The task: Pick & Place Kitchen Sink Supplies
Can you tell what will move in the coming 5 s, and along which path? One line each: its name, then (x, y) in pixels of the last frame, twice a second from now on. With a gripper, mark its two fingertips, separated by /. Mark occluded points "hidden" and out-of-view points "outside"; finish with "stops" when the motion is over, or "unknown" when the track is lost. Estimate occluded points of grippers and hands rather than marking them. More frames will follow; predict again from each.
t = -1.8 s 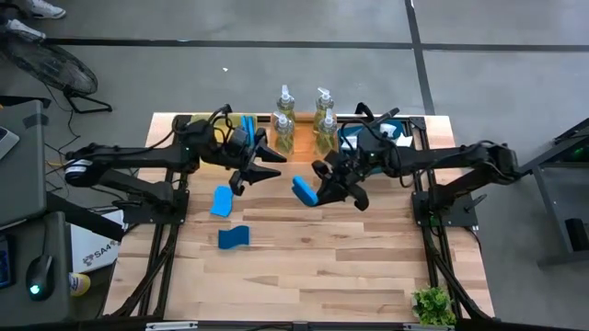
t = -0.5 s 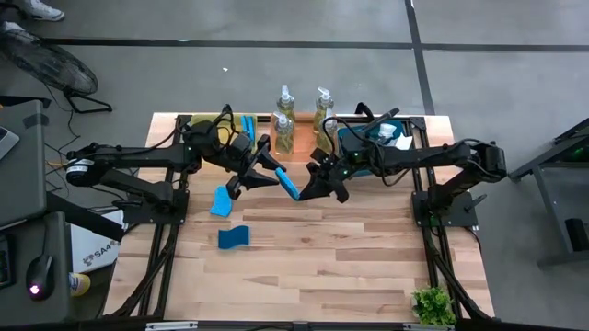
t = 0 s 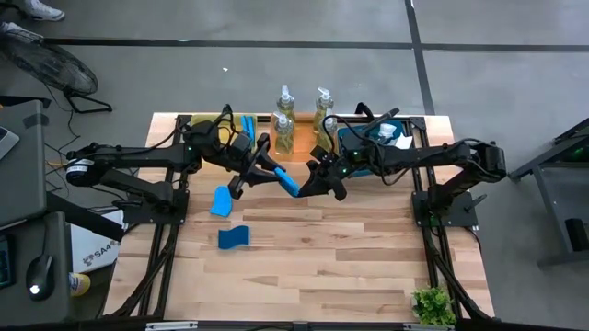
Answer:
blue sponge: (287, 182) (288, 183) (275, 162) (252, 144) (234, 140) (229, 135) (233, 134) (234, 133) (237, 133) stops
robot's left gripper: (285, 172)/(281, 179) (284, 174)/(284, 175) (284, 166)/(284, 166) (248, 133)/(248, 133) (228, 123)/(229, 123) (225, 120)/(225, 120) (228, 121)/(228, 121) (230, 121)/(230, 121) (230, 118)/(231, 117) (236, 122)/(240, 121) (245, 118)/(252, 116)
robot's right gripper: (298, 194)/(298, 194) (297, 194)/(297, 194) (300, 192)/(296, 188) (302, 188)/(298, 184) stops

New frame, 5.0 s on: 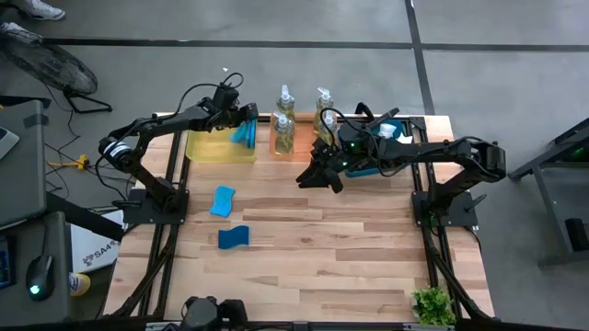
robot's left gripper: (245, 118)/(252, 116) (245, 118)/(252, 116) (243, 117)/(251, 115) (237, 107)/(247, 107) (228, 127)/(237, 129) (218, 161)/(229, 165) (215, 187)/(226, 192) (215, 207)/(227, 213) (217, 212)/(228, 218) (220, 212)/(227, 216) (223, 212)/(233, 218)
robot's right gripper: (299, 186)/(297, 181) (299, 186)/(297, 181) (299, 186)/(297, 182) (300, 187)/(298, 183) (300, 187)/(298, 182) (300, 194)/(298, 188) (300, 198)/(298, 192) stops

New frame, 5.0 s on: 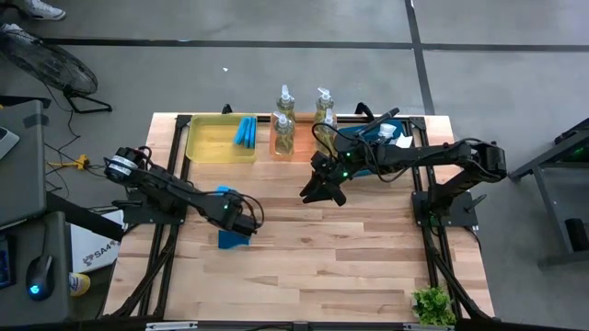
blue sponge: (222, 201) (224, 201) (225, 201) (224, 202) (223, 202) (225, 200) (225, 188) (221, 166) (223, 146) (231, 132) (233, 127)
robot's left gripper: (223, 212)/(233, 218) (223, 213)/(232, 218) (226, 215)/(228, 216) (227, 215)/(227, 216) (226, 214)/(227, 215) (229, 212)/(229, 212) (231, 200)/(231, 200) (228, 179)/(228, 179) (225, 162)/(225, 162) (234, 145)/(234, 145) (232, 135)/(232, 135)

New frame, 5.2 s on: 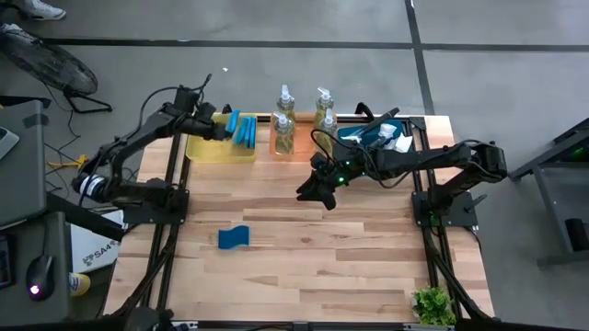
robot's left gripper: (231, 135)/(231, 135) (232, 137)/(232, 137) (234, 135)/(234, 135) (233, 137)/(233, 137) (232, 136)/(232, 136) (231, 136)/(235, 136) (233, 129)/(236, 130) (238, 140)/(240, 142) (236, 171)/(238, 175) (234, 199)/(237, 204) (232, 223)/(237, 227)
robot's right gripper: (297, 199)/(297, 193) (296, 196)/(296, 190) (296, 195)/(296, 189) (296, 195)/(296, 189) (296, 195)/(296, 189) (296, 195)/(296, 189) (296, 195)/(296, 189) (296, 195)/(296, 189) (296, 197)/(296, 190) (303, 206)/(301, 199) (309, 214)/(306, 207)

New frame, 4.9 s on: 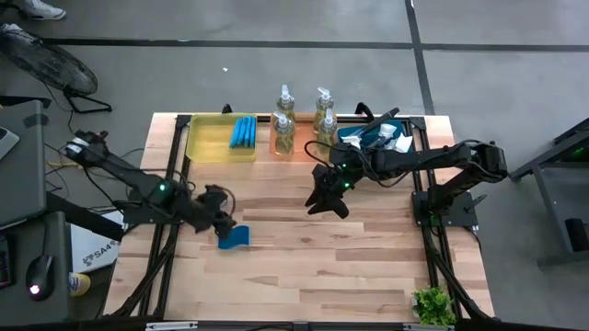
blue sponge: (234, 237) (234, 237) (234, 237) (234, 237) (236, 237) (237, 236) (241, 218) (239, 190) (236, 166) (231, 151) (227, 137)
robot's left gripper: (232, 217)/(236, 221) (237, 244)/(242, 249) (244, 243)/(247, 250) (244, 239)/(245, 247) (245, 237)/(246, 244) (245, 239)/(245, 239) (253, 220)/(253, 220) (246, 186)/(246, 186) (240, 157)/(240, 157) (232, 127)/(232, 127) (227, 119)/(227, 119)
robot's right gripper: (308, 213)/(305, 206) (311, 216)/(308, 209) (312, 217)/(309, 210) (314, 219)/(311, 212) (313, 218)/(311, 211) (313, 217)/(310, 211) (313, 217)/(310, 211) (312, 217)/(309, 210) (311, 217)/(308, 210) (308, 211)/(307, 204) (305, 199)/(305, 192)

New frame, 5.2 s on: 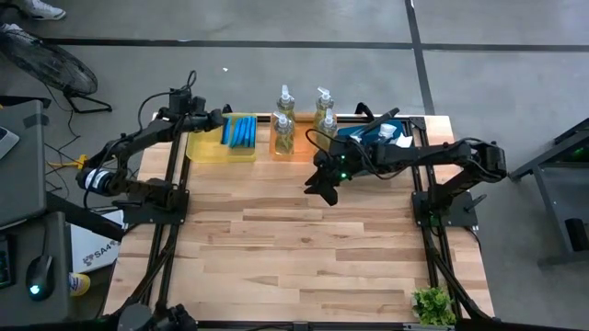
robot's left gripper: (228, 120)/(228, 120) (229, 122)/(229, 122) (229, 121)/(229, 121) (230, 122)/(231, 122) (230, 117)/(235, 117) (244, 105)/(248, 105) (259, 123)/(262, 127) (271, 158)/(272, 162) (256, 173)/(255, 177) (240, 176)/(237, 180) (238, 175)/(236, 180)
robot's right gripper: (304, 193)/(305, 186) (304, 186)/(305, 179) (304, 186)/(305, 179) (305, 187)/(305, 180) (306, 188)/(307, 181) (311, 184)/(311, 177) (343, 177)/(343, 168) (352, 187)/(350, 180) (350, 172)/(349, 166) (352, 165)/(353, 159) (333, 174)/(336, 168)

